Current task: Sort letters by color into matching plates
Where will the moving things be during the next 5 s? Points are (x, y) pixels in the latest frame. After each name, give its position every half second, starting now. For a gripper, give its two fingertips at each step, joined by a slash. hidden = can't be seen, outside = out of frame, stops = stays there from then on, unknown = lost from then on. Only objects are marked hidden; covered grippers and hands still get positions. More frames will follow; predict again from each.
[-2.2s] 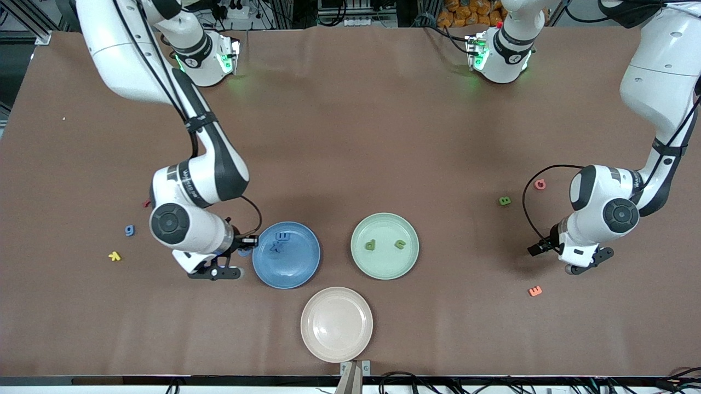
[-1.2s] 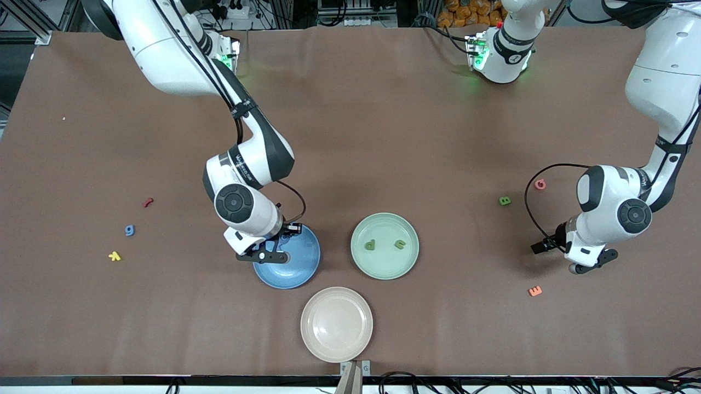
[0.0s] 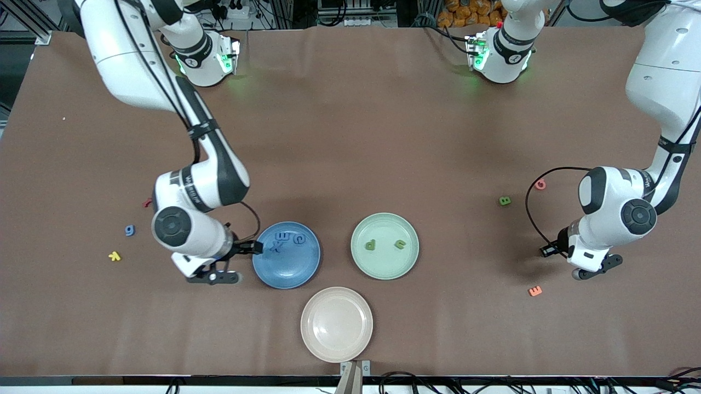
robot's left gripper: (543, 253)/(551, 249) (528, 262)/(537, 257) (495, 264)/(504, 260) (454, 256)/(463, 252) (428, 248)/(436, 243) (403, 242)/(411, 237) (392, 238)/(401, 233) (387, 239)/(399, 232) (392, 250)/(416, 234) (422, 257)/(447, 241) (451, 252)/(478, 242)
robot's right gripper: (224, 251)/(255, 251) (168, 260)/(198, 267) (117, 259)/(147, 269) (93, 250)/(121, 263) (103, 237)/(130, 250) (99, 235)/(125, 248) (107, 233)/(131, 246) (111, 231)/(133, 245) (118, 227)/(138, 240) (123, 227)/(140, 238) (124, 228)/(137, 236)

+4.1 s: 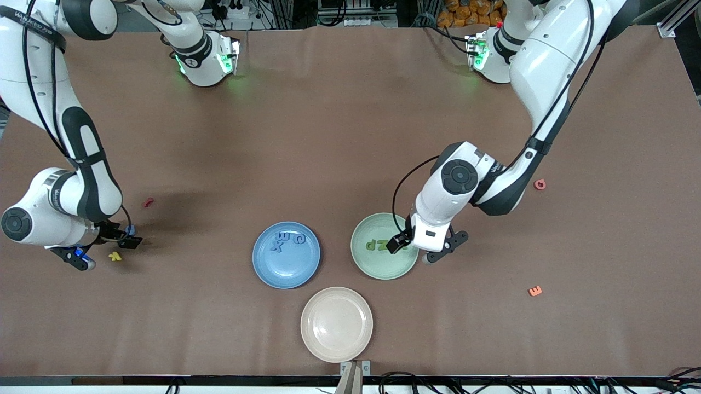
blue letter g: (129, 230) (129, 230) (129, 230) (129, 230) (132, 232) (139, 239) (159, 248) (205, 248) hidden hidden hidden
robot's left gripper: (394, 251)/(417, 235) (425, 258)/(449, 242) (454, 251)/(482, 240) (455, 226)/(484, 218) (452, 214)/(481, 205) (472, 241)/(500, 228) (505, 249)/(521, 223) (505, 242)/(508, 213) (515, 239)/(506, 210) (510, 220)/(502, 193) (504, 210)/(497, 184)
robot's right gripper: (118, 227)/(139, 240) (123, 227)/(139, 237) (124, 228)/(137, 236) (126, 229)/(134, 234) (126, 229)/(134, 234) (137, 241)/(145, 245) (150, 253)/(160, 255) (200, 253)/(211, 253) (238, 245)/(250, 243) (265, 238)/(276, 234) (272, 246)/(283, 242)

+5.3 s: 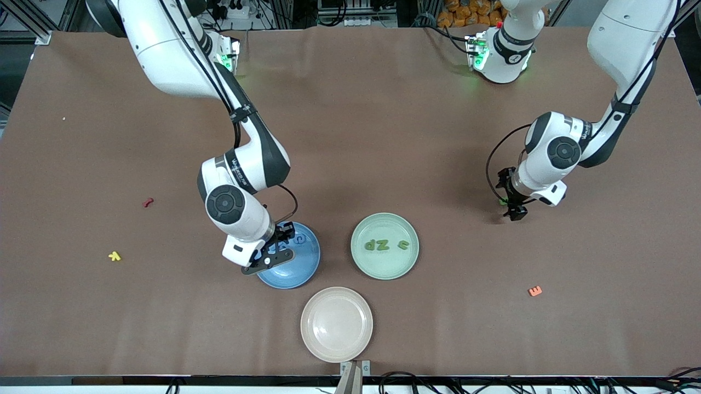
green letter B: (505, 201) (505, 202) (505, 204) (505, 209) (501, 218) (477, 232) (433, 229) (412, 231) (395, 231) (392, 241) (393, 245)
robot's left gripper: (507, 215)/(499, 189) (512, 217)/(503, 191) (509, 215)/(503, 197) (508, 210)/(505, 203) (505, 224)/(502, 216) (481, 239)/(479, 231) (433, 233)/(433, 226) (409, 236)/(411, 228) (393, 235)/(395, 228) (393, 245)/(399, 233) (395, 252)/(406, 230)
robot's right gripper: (268, 247)/(286, 241) (251, 254)/(281, 242) (208, 271)/(241, 263) (147, 283)/(182, 275) (114, 287)/(151, 280) (94, 285)/(132, 279) (50, 248)/(94, 242) (6, 190)/(57, 185) (5, 182)/(56, 176) (18, 176)/(65, 171) (31, 177)/(76, 174)

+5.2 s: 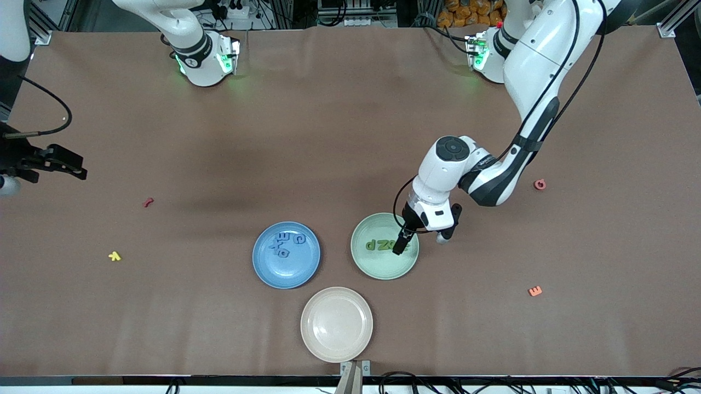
robot's left gripper: (396, 253)/(407, 231) (399, 254)/(409, 232) (399, 254)/(409, 232) (399, 254)/(409, 232) (400, 255)/(411, 233) (401, 255)/(417, 237) (411, 256)/(432, 240) (435, 246)/(464, 235) (456, 232)/(489, 228) (487, 224)/(524, 220) (516, 220)/(555, 212)
robot's right gripper: (41, 179)/(85, 176) (48, 167)/(93, 164) (45, 165)/(90, 162) (45, 168)/(91, 165) (44, 168)/(89, 165) (44, 167)/(90, 166) (45, 167)/(90, 166) (51, 168)/(96, 167) (52, 169)/(97, 168) (53, 174)/(98, 172) (59, 176)/(104, 174)

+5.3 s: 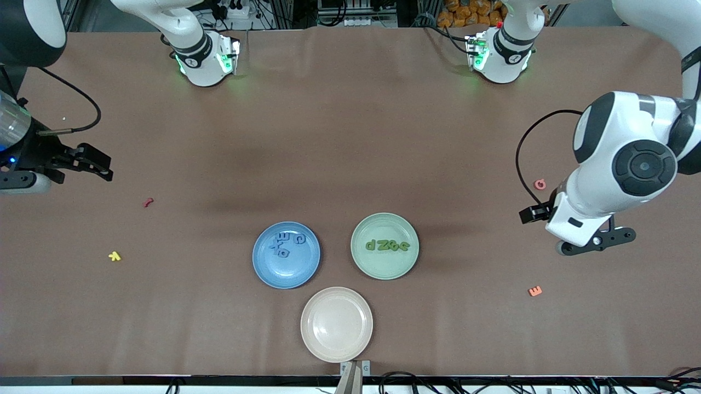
robot's left gripper: (530, 218)/(569, 208) (529, 184)/(567, 171) (526, 173)/(562, 157) (510, 173)/(542, 157) (504, 165)/(534, 151) (491, 156)/(522, 143) (507, 163)/(542, 153) (532, 157)/(573, 151) (556, 157)/(600, 149) (570, 161)/(615, 155) (581, 160)/(626, 156)
robot's right gripper: (66, 180)/(110, 177) (68, 181)/(112, 179) (71, 186)/(115, 183) (73, 187)/(117, 183) (76, 188)/(120, 184) (79, 187)/(122, 183) (80, 185)/(123, 181) (70, 180)/(113, 177) stops

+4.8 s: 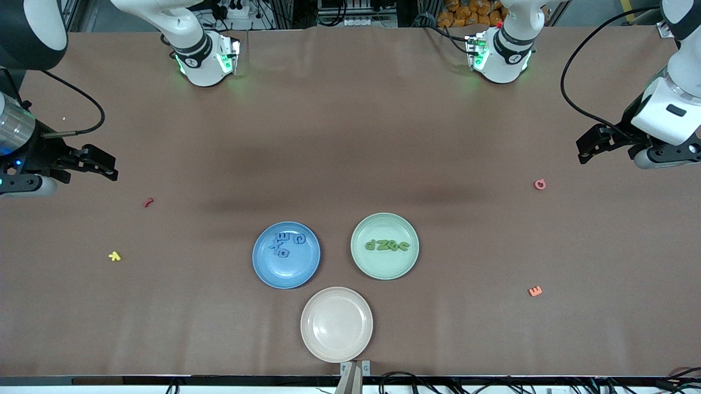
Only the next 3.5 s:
robot's left gripper: (582, 161)/(627, 157) (576, 154)/(622, 154) (577, 152)/(621, 157) (569, 167)/(613, 172) (572, 171)/(616, 175) (562, 166)/(607, 168) stops
robot's right gripper: (72, 179)/(115, 177) (72, 179)/(115, 177) (71, 179)/(115, 177) (71, 179)/(114, 177) (71, 179)/(114, 177) (71, 179)/(114, 177) (72, 175)/(115, 173) (71, 165)/(113, 163)

